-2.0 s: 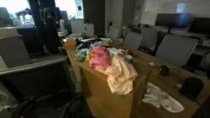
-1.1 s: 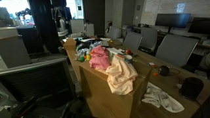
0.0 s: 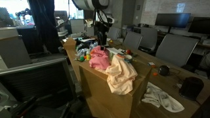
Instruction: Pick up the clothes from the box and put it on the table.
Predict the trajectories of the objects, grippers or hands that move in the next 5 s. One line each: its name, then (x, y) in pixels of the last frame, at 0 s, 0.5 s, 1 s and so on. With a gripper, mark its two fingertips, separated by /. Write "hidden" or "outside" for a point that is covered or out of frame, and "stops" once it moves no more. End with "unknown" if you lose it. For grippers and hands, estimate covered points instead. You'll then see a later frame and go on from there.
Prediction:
pink garment: (100, 58) (99, 59) (99, 59) (99, 60) (99, 61) (98, 61) (97, 61) (92, 55) (81, 49) (67, 49) (53, 50)
gripper: (102, 50)/(99, 45) (103, 55)/(103, 51) (98, 55)/(98, 50) (95, 59)/(95, 55) (94, 63)/(95, 60) (94, 62)/(94, 61) (93, 60)/(93, 60) (85, 51)/(85, 51) (73, 45)/(73, 44) (61, 45)/(59, 45) (48, 47)/(45, 46)

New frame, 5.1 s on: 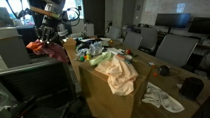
pink garment: (49, 50) (46, 51) (48, 54) (51, 57) (52, 61) (52, 64) stops
gripper: (45, 47)/(43, 47) (40, 49)/(37, 48) (44, 50)/(42, 50) (45, 55)/(43, 55) (46, 60)/(44, 59) (46, 61)/(45, 61) (49, 61)/(42, 60) (52, 59)/(43, 58) (59, 54)/(52, 51) (74, 48)/(68, 43) (92, 51)/(90, 45)

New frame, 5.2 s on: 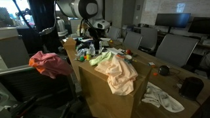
peach garment: (119, 75) (119, 75) (119, 75) (119, 75) (118, 76) (117, 76) (107, 71) (99, 66) (91, 62) (79, 58) (66, 53)
gripper: (97, 54)/(95, 48) (107, 61)/(109, 55) (112, 66)/(118, 60) (111, 70)/(118, 65) (111, 73)/(116, 69) (112, 71)/(114, 70) (103, 64)/(104, 63) (95, 55)/(96, 55) (88, 50)/(88, 49) (76, 45)/(75, 44) (62, 36)/(61, 35)

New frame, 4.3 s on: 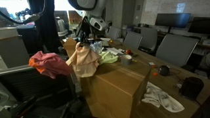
peach garment: (84, 60) (71, 55) (61, 49) (55, 43) (43, 40) (31, 37) (31, 41) (33, 47) (36, 52) (38, 55) (39, 56)
gripper: (81, 47)/(81, 46) (66, 39)/(65, 38) (54, 28)/(54, 28) (47, 23)/(46, 22) (33, 19)/(31, 18) (19, 14)/(17, 14) (21, 21)/(19, 22) (28, 28)/(26, 28) (35, 34)/(34, 35) (41, 40)/(40, 40) (43, 41)/(42, 42)

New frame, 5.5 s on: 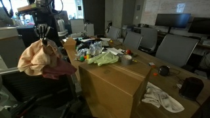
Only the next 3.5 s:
gripper: (45, 44)/(44, 44) (45, 47)/(44, 47) (46, 48)/(44, 48) (49, 46)/(42, 46) (53, 41)/(45, 40) (58, 36)/(51, 34) (64, 40)/(60, 35) (73, 44)/(72, 37)

